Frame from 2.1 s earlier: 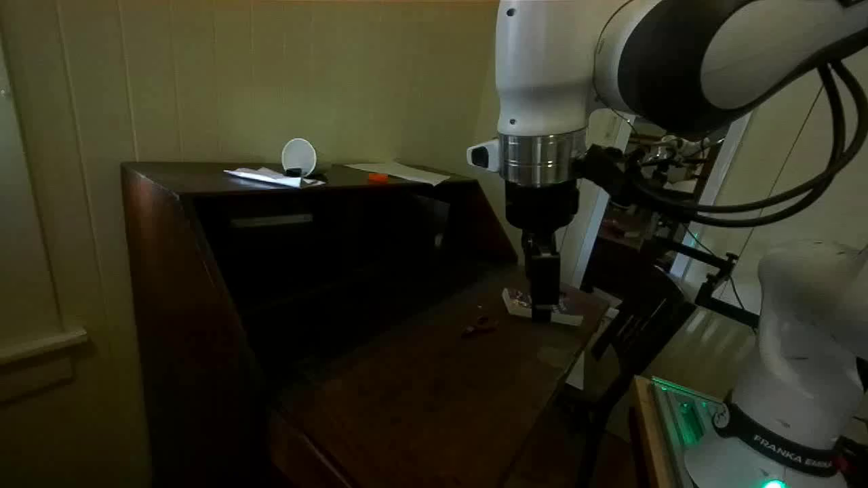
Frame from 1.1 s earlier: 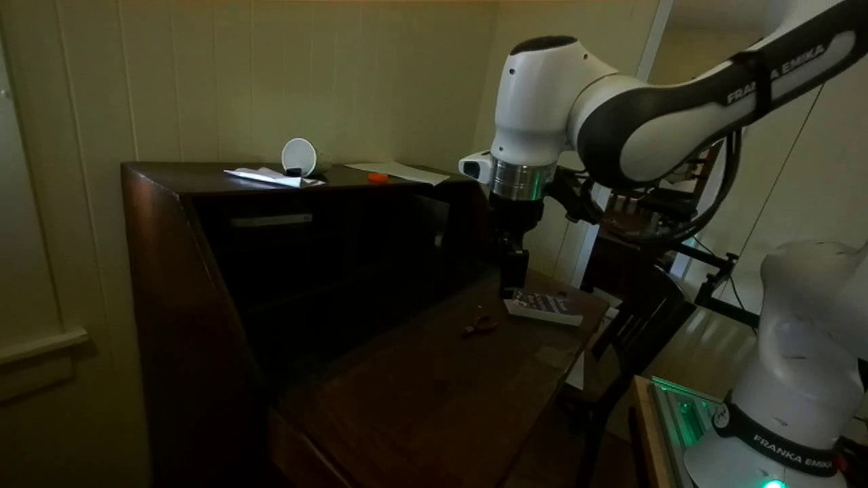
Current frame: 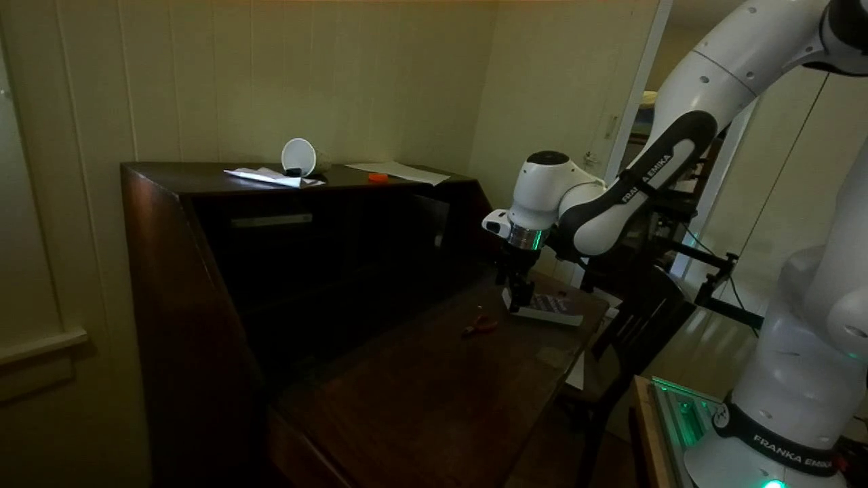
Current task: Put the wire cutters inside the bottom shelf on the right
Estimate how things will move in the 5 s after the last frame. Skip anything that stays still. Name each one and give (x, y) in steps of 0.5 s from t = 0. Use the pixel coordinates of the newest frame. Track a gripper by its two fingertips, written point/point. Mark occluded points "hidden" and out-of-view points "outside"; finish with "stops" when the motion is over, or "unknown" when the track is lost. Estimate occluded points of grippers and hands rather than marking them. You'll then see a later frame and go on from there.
red-handled wire cutters: (479, 327) (479, 327) (479, 326) (479, 325) (479, 323) (478, 323) (477, 322) (476, 321) (471, 320) (464, 318) (460, 318)
gripper: (499, 284)/(512, 310) (486, 282)/(499, 308) (470, 300)/(487, 327) (466, 294)/(485, 320) (464, 287)/(483, 313) (462, 290)/(477, 310) (460, 298)/(477, 317) (453, 304)/(473, 318) (448, 303)/(466, 313) (451, 310)/(463, 316) (453, 311)/(458, 313)

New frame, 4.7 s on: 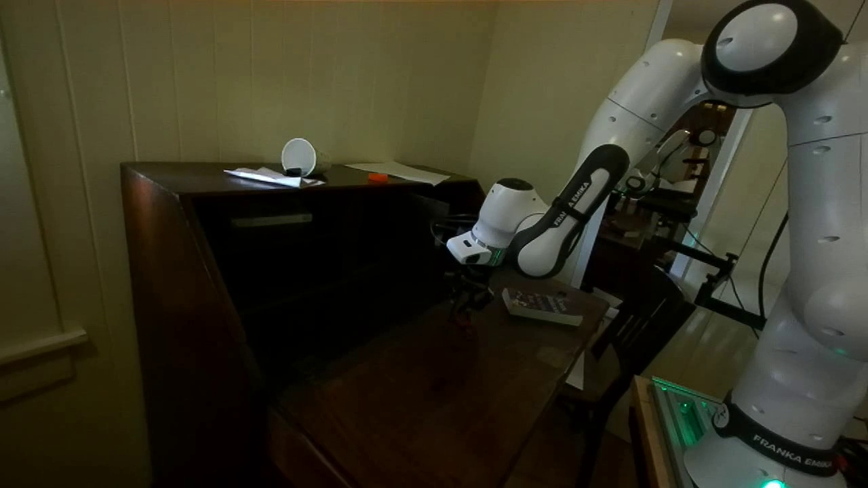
red-handled wire cutters: (461, 317) (460, 319) (458, 321) (457, 323) (457, 323) (457, 323) (457, 322) (457, 322) (457, 319) (458, 305) (458, 291)
gripper: (453, 311)/(459, 314) (454, 307)/(459, 310) (460, 280)/(464, 284) (458, 269)/(461, 274) (452, 281)/(459, 289) (449, 294)/(452, 296) (447, 296)/(457, 304) (449, 302)/(459, 309) (449, 308)/(459, 314) (452, 311)/(456, 313) (455, 296)/(458, 299)

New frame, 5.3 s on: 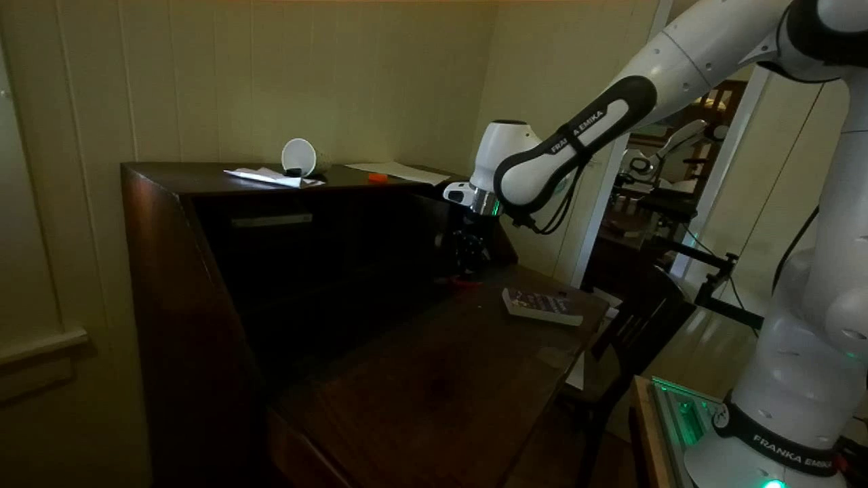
red-handled wire cutters: (458, 282) (455, 263) (464, 251) (490, 256) (508, 266) (507, 262) (500, 253) (491, 254) (481, 266) (473, 270) (465, 272)
gripper: (461, 277)/(464, 279) (461, 261)/(462, 263) (474, 249)/(473, 251) (507, 255)/(505, 258) (529, 271)/(527, 273) (527, 269)/(524, 271) (516, 245)/(513, 246) (504, 256)/(500, 257) (494, 270)/(491, 270) (490, 261)/(487, 262) (483, 254)/(480, 255)

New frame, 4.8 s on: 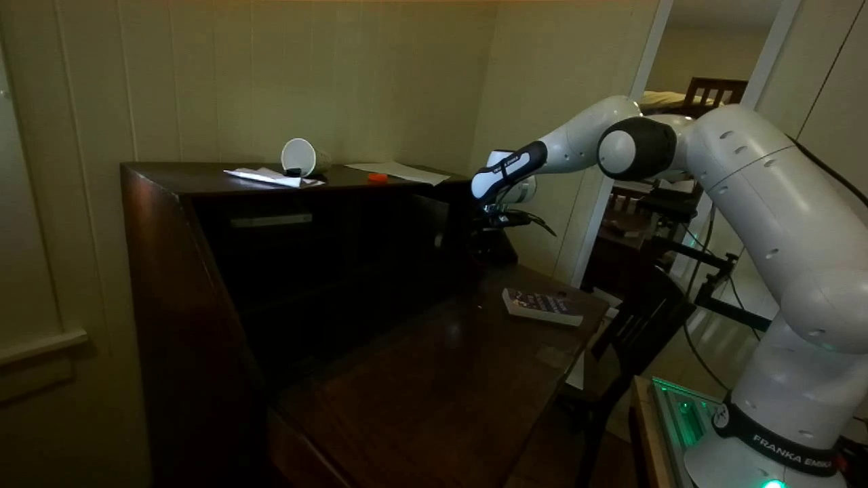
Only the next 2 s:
gripper: (484, 257)/(481, 258) (481, 252)/(479, 253) (476, 258)/(474, 259) (475, 243)/(468, 251) (509, 217)/(491, 228)

